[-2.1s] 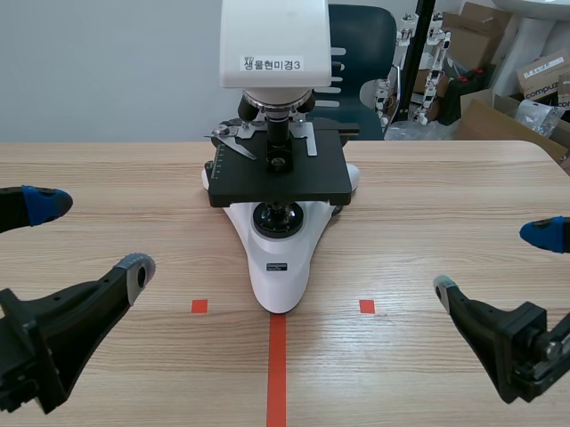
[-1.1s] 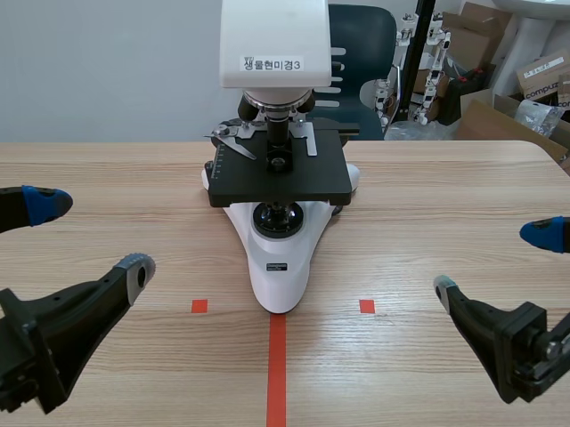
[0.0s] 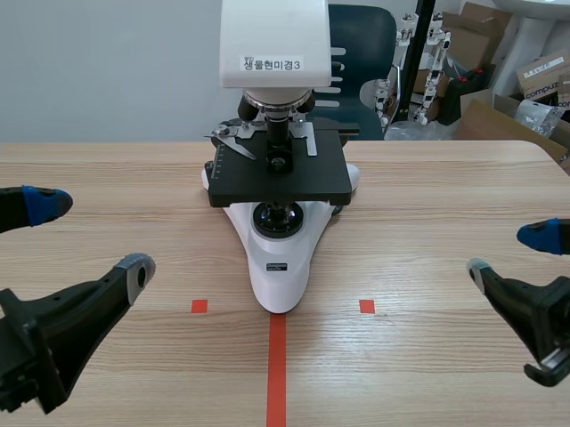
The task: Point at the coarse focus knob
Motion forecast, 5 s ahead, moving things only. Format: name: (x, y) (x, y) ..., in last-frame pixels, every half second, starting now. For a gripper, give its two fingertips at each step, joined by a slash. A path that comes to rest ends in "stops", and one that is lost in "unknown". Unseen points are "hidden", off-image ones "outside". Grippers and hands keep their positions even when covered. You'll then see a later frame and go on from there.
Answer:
robot's right gripper: (478, 275)/(523, 242) (544, 168)/(545, 167) (551, 43)/(552, 43) (468, 53)/(469, 53) (373, 72)/(374, 71) (371, 84)/(371, 84) (369, 84)/(369, 83) (367, 86)/(368, 85) (359, 91)/(360, 90) (353, 90)/(353, 90) (353, 90)/(353, 90)

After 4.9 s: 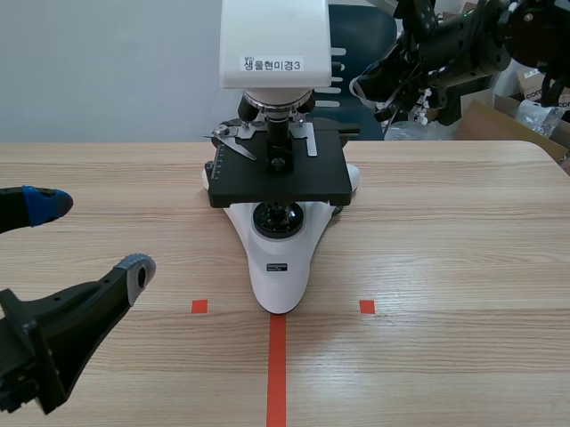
robot's right gripper: (353, 90)/(353, 90) (353, 90)/(353, 90) (353, 90)/(353, 90) (353, 90)/(353, 90) (353, 90)/(353, 90) (353, 90)/(353, 90) (353, 90)/(353, 90) (353, 90)/(353, 90) (353, 90)/(353, 90) (354, 91)/(355, 90) (486, 45)/(537, 16)

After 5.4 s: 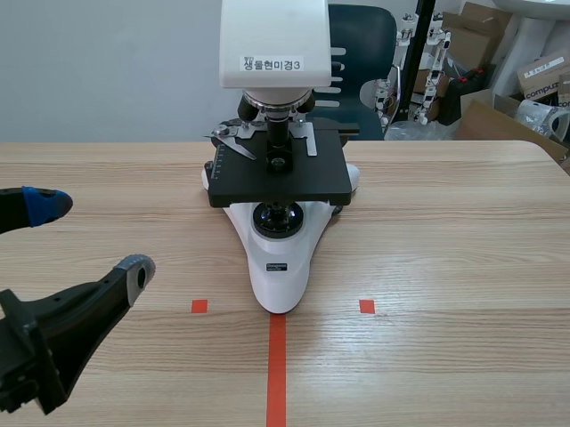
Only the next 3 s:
robot's right gripper: (562, 115)/outside (510, 194)/outside (457, 127)/(551, 70) (400, 185)/(489, 132) (391, 167)/(481, 104) stops

